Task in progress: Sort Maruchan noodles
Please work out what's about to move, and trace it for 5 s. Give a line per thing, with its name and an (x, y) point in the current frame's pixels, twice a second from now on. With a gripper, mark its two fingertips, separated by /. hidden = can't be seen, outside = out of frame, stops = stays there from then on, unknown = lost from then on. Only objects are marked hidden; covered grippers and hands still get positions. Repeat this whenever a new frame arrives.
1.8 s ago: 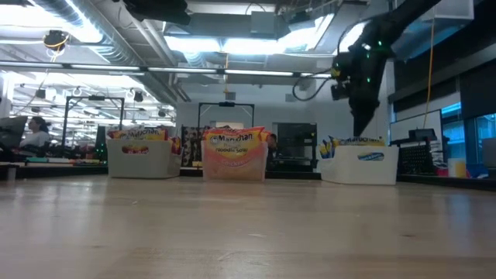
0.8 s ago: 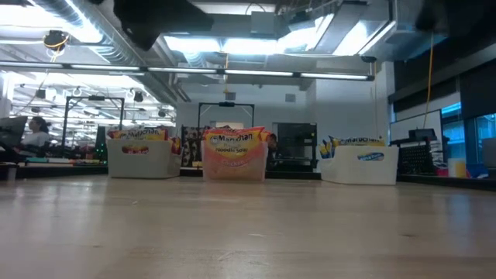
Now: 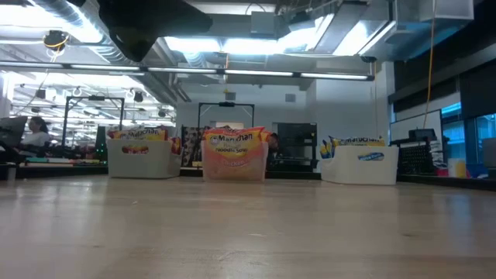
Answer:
blue Maruchan ramen packet: hidden hidden (451, 194) (427, 190) (412, 187) (412, 186) (400, 188) (405, 188) (405, 184) (403, 180) (402, 177)
left gripper: (137, 61)/(212, 23) (140, 63)/(216, 27) (140, 65)/(218, 29) (201, 81)/(239, 47) (281, 135)/(293, 114) (321, 188)/(334, 183) (285, 161)/(303, 153) (333, 169)/(360, 157) (351, 183)/(375, 178) (352, 185)/(373, 184) (346, 188)/(372, 187)
right gripper: outside outside (462, 175)/(488, 178) (432, 153)/(448, 154) (423, 145)/(440, 148) (442, 150)/(468, 157) (439, 134)/(461, 140) (380, 157)/(389, 155) (370, 173)/(383, 168) (373, 173)/(389, 167) (374, 171)/(390, 164)

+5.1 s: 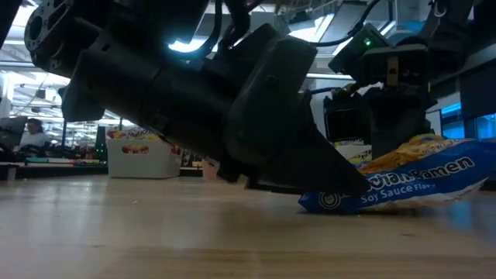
blue Maruchan ramen packet: (401, 177) (403, 153) (380, 84) (365, 82) (362, 121) (364, 133) (369, 135) (373, 148) (374, 153) stops
left gripper: (341, 188)/(370, 188) (319, 130)/(342, 116) (271, 56)/(284, 29) (270, 57)/(284, 31) (270, 58)/(282, 31) (270, 60)/(283, 35) (270, 59)/(282, 34) (271, 60)/(283, 35) (271, 59)/(284, 34) (271, 56)/(285, 31) (225, 40)/(265, 32)
right gripper: (375, 170)/(391, 164) (374, 136)/(387, 134) (371, 74)/(376, 80) (360, 77)/(363, 83) (357, 114)/(361, 119) (359, 127)/(362, 131) (364, 128)/(367, 132) (370, 143)/(374, 147) (368, 148)/(376, 152) (352, 98)/(357, 101) (341, 52)/(370, 52)

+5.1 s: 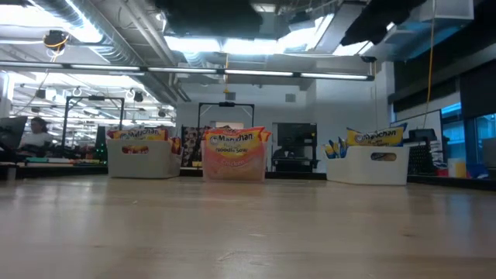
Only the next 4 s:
left gripper: (213, 36)/(260, 33) (177, 51)/(229, 53) (153, 68)/(190, 35) (127, 85)/(159, 52) (117, 91)/(150, 60) (107, 97)/(141, 68) (101, 101)/(136, 73) stops
right gripper: (339, 44)/(375, 43) (376, 13)/(398, 53) (383, 18)/(405, 62) (391, 28)/(411, 73) (396, 43)/(414, 87) (401, 57)/(418, 100) (405, 65)/(420, 109) stops

